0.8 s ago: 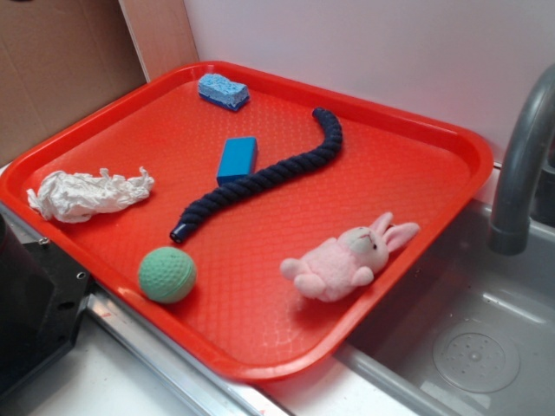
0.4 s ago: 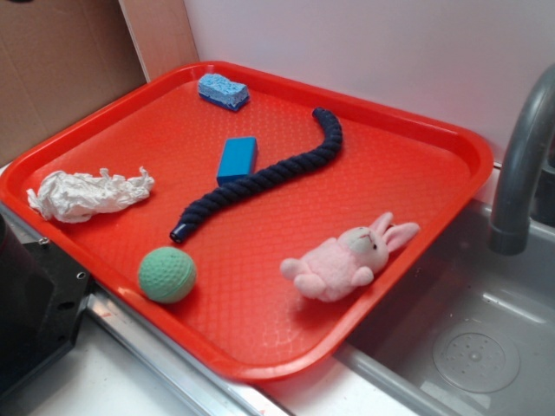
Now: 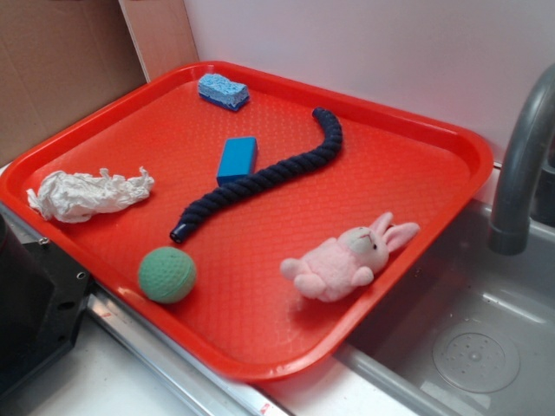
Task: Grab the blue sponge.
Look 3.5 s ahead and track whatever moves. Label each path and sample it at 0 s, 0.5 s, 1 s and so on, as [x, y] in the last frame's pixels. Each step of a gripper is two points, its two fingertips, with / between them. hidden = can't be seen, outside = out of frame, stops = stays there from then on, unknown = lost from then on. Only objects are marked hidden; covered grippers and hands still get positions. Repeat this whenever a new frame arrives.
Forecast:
blue sponge: [223, 91] [223, 91] [223, 91] [223, 91] [223, 91] [223, 91] [219, 90] [163, 85]
robot's right gripper: outside [126, 46]/[193, 22] [113, 53]/[174, 27] [116, 66]/[174, 38] [167, 79]/[221, 56] [196, 90]/[248, 71] [204, 105]/[253, 90] [160, 110]/[196, 102]

